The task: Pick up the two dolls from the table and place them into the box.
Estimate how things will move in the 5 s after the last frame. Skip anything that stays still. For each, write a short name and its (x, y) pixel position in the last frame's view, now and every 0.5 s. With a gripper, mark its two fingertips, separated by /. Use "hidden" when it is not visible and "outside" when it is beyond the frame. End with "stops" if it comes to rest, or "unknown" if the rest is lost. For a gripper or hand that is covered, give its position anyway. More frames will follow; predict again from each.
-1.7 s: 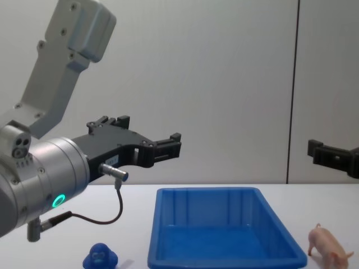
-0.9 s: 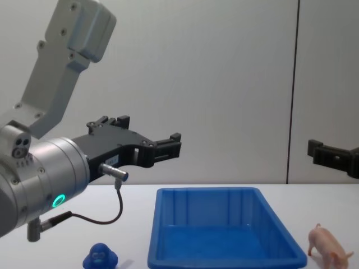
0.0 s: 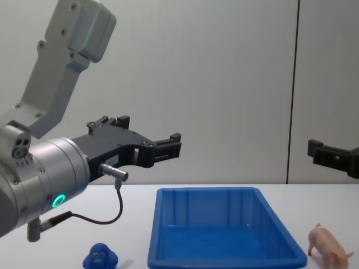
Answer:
brown toy lion: hidden hidden hidden hidden hidden hidden hidden (348, 184) (308, 212) (267, 240) (251, 252)
robot's right gripper: (311, 149)/outside (325, 157)/outside (350, 177)/outside outside outside outside outside (343, 184)/outside (284, 162)/(303, 157) (223, 173)/(249, 165) (218, 187)/(261, 175)

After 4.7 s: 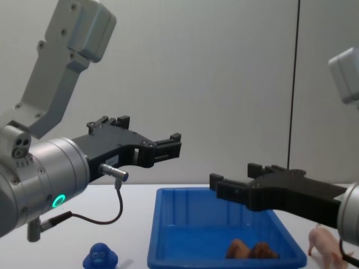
brown toy lion: (251, 252) (251, 252) (250, 252) (250, 252) (250, 252) (250, 252) (250, 252) (250, 252) (250, 252) (248, 251) (238, 252)
pink toy pig: (329, 248) (329, 248) (329, 248) (329, 248) (329, 248) (323, 236) (309, 208) (295, 180) (266, 157) (211, 244) (200, 244)
robot's right gripper: (213, 181)/(247, 171) (233, 186)/(277, 173) (283, 187)/(331, 174) (311, 208)/outside (317, 234)/outside (313, 252)/(351, 243) (316, 251)/(333, 247) (304, 200)/(321, 196) (263, 164)/(279, 161) (232, 174)/(266, 167) (261, 168)/(307, 160)

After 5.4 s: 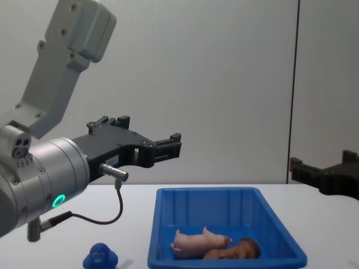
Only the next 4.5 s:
blue toy gorilla: (100, 258) (100, 258) (100, 258) (100, 258) (100, 258) (101, 252) (104, 235) (107, 218) (145, 219) (193, 223)
robot's left gripper: (126, 123)/(174, 140) (116, 130)/(163, 147) (90, 157)/(137, 173) (76, 194)/(121, 209) (74, 223)/(117, 238) (88, 242)/(116, 252) (94, 250)/(106, 255) (97, 219)/(106, 223) (125, 163)/(132, 166) (159, 129)/(179, 136)
robot's right gripper: (292, 166)/(341, 158) (308, 164)/(358, 157) (312, 163)/outside stops

